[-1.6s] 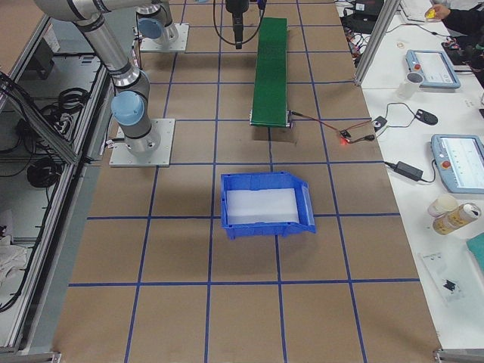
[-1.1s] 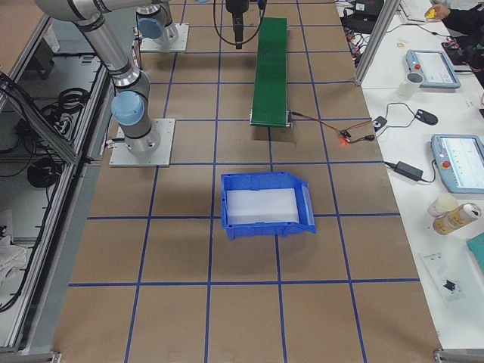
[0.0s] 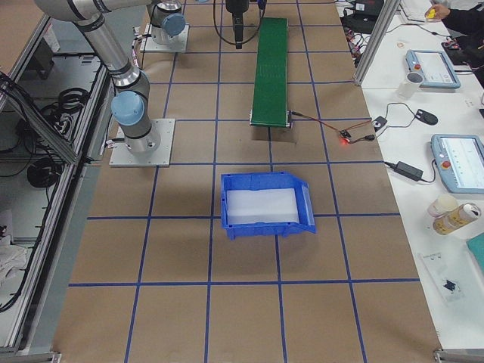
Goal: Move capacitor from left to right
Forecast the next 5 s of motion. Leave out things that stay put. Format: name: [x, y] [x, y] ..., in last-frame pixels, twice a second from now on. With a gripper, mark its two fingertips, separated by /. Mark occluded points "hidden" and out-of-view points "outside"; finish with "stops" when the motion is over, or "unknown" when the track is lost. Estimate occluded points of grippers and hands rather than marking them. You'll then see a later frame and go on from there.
robot's left gripper: outside outside outside outside outside/[253, 4] outside/[252, 5] outside/[252, 3] outside/[251, 1] outside [268, 2]/[267, 5] [272, 15]/[272, 18]

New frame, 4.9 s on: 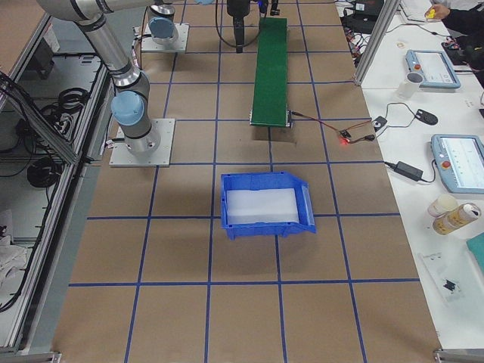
robot's left gripper: [272, 12]/[272, 15] [272, 21]/[272, 24] [273, 21]/[274, 24] [274, 23]/[274, 26] [275, 18]/[276, 26] [267, 6]/[268, 14] outside outside stops
robot's right gripper: [238, 39]/[240, 53] [254, 58]/[256, 71] [263, 68]/[265, 81] [267, 80]/[269, 93] [272, 87]/[274, 103] [275, 93]/[277, 109] stops

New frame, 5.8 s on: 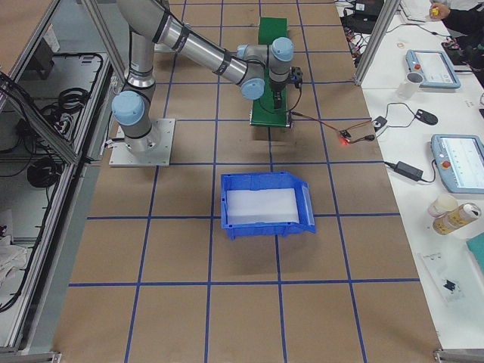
small dark cylindrical capacitor: hidden hidden hidden [275, 100] [275, 100] [275, 100] [280, 104] [277, 142] [272, 183] [270, 205] [269, 205]
robot's right gripper: [274, 91]/[276, 108] [274, 89]/[275, 106] [275, 86]/[274, 103] [275, 85]/[273, 102] [274, 94]/[273, 103] [276, 97]/[276, 102] [280, 101]/[281, 107] [272, 146]/[275, 153] [269, 193]/[274, 200] [266, 196]/[275, 209] [264, 154]/[277, 173]

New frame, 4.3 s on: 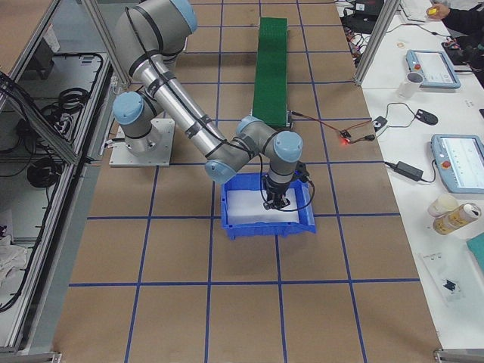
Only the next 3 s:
robot's right gripper: [269, 201]/[274, 208] [264, 178]/[277, 196] [264, 129]/[275, 148] [263, 86]/[271, 103] [257, 53]/[261, 69] [254, 42]/[256, 57] [256, 41]/[258, 55]

